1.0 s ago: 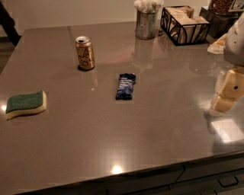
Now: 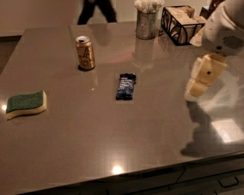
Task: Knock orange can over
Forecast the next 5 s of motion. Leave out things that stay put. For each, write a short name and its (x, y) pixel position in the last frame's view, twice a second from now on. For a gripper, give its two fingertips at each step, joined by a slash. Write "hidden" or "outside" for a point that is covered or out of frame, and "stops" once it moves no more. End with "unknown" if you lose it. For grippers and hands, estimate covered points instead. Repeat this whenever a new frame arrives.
orange soda can: (85, 53) (85, 53) (85, 53) (85, 53) (85, 53) (85, 53) (85, 53) (86, 53) (87, 50) (87, 45) (88, 46)
robot gripper: (189, 99)/(191, 42) (158, 82)/(168, 35) (128, 71)/(144, 30) (110, 67)/(128, 30) (92, 63)/(111, 30) (78, 60)/(98, 30) (72, 59)/(92, 31) (74, 55)/(87, 36) (78, 50)/(83, 40) (78, 46)/(83, 36) (80, 49)/(85, 38)

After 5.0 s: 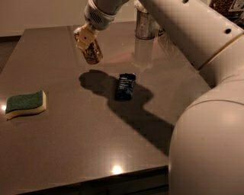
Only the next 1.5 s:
orange soda can: (88, 46) (91, 60) (92, 69) (90, 74)
robot gripper: (80, 49)/(85, 38) (84, 65)/(88, 52) (87, 75)/(90, 61) (87, 81)/(90, 66)

